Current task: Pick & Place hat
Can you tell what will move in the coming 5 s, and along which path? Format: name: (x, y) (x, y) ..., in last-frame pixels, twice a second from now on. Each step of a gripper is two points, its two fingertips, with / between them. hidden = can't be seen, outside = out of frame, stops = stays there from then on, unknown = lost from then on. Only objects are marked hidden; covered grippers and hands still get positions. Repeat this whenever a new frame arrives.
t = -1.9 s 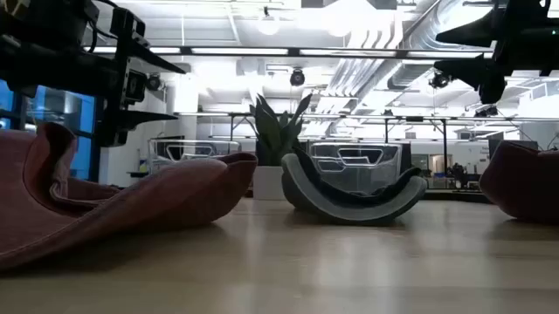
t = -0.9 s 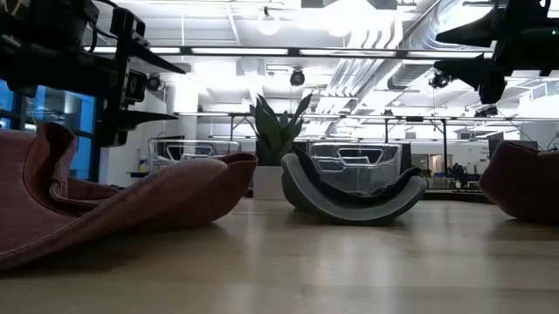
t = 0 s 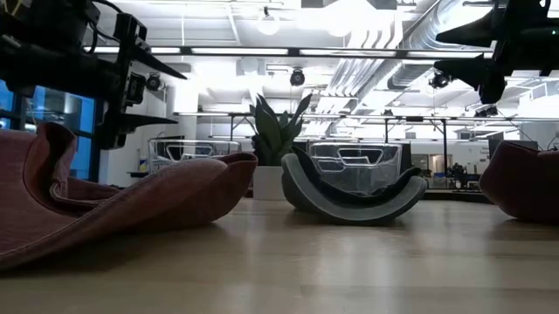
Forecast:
robot's left gripper: (178, 120)/(186, 79) (174, 78)/(170, 25) (176, 72)/(186, 34) (105, 84)/(137, 62) (44, 82)/(79, 63) (3, 109)/(41, 92) outside/(28, 144) outside/(26, 165) outside outside outside

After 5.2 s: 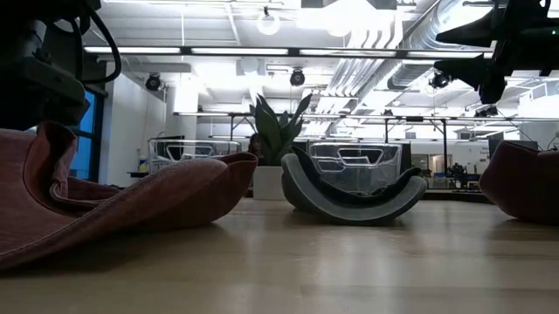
dark green baseball cap: hidden hidden hidden (33, 116) (61, 78) (95, 63) (150, 74) (176, 93) (196, 114) (204, 137) (204, 154)
robot's left gripper: outside outside outside (3, 87)/(3, 87) (70, 39)/(70, 39) (123, 42)/(123, 42) (169, 56)/(169, 56) (187, 53)/(187, 53) (217, 82)/(217, 82) (223, 109)/(223, 109) (223, 127)/(223, 127)

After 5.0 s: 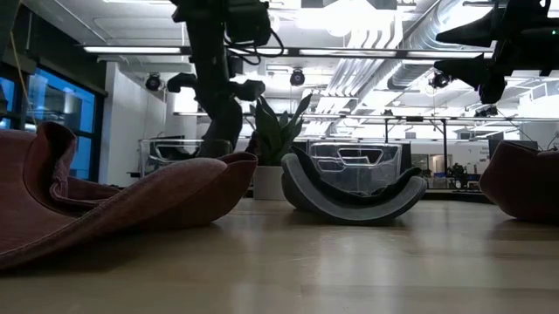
dark green baseball cap: (204, 154) (200, 160) (199, 166) stops
clear plastic bin: (185, 171) (179, 171) (174, 171) stops
robot's left gripper: (223, 127)/(223, 127) (219, 135)/(220, 135) (211, 133)/(226, 135) (205, 125)/(229, 127) (204, 105)/(228, 103) (199, 89)/(222, 80) (173, 78)/(194, 65) (136, 93)/(155, 72) (90, 100)/(96, 65) (79, 99)/(80, 59) (75, 95)/(70, 49)

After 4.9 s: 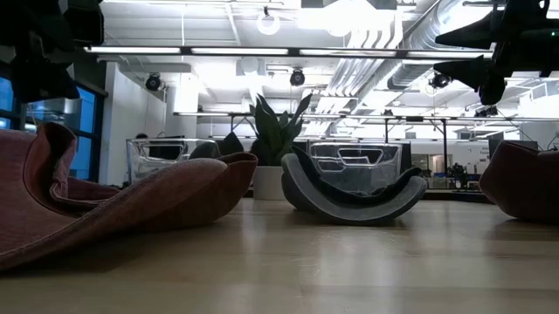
robot's left gripper: (75, 95)/(71, 50) (80, 91)/(76, 40) (89, 92)/(86, 34) (93, 109)/(91, 60) (108, 122)/(114, 85) (113, 145)/(125, 115) (121, 158)/(127, 130) (130, 163)/(138, 141) stops

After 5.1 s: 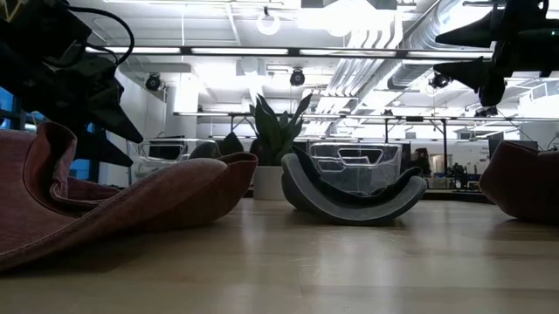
robot's right gripper: (435, 40)/(433, 66) (435, 40)/(433, 67) (441, 31)/(432, 60) (431, 70)/(433, 92) (422, 122)/(448, 148) (398, 161)/(430, 184) (377, 186)/(409, 210) (370, 187)/(399, 210) (378, 193)/(390, 204) (380, 193)/(381, 194) (374, 176)/(374, 176)

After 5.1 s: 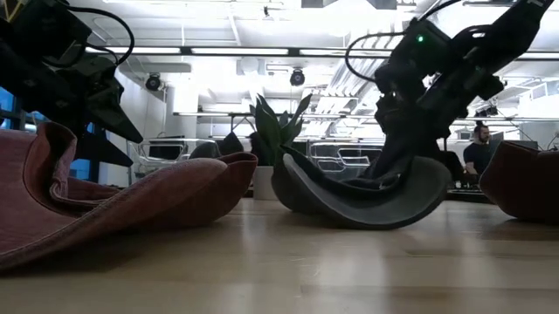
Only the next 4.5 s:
dark gray baseball cap: (362, 189) (382, 174) (399, 157) (384, 123) (365, 85) (371, 90) (360, 78) (352, 63) (343, 57) (331, 56)
robot's right gripper: (375, 170)/(375, 170) (386, 143)/(386, 143) (385, 105)/(385, 105) (386, 65)/(386, 65) (366, 27)/(366, 27) (368, 33)/(368, 33) (363, 23)/(363, 23) (359, 10)/(359, 10) (353, 6)/(353, 6) (338, 5)/(338, 5)

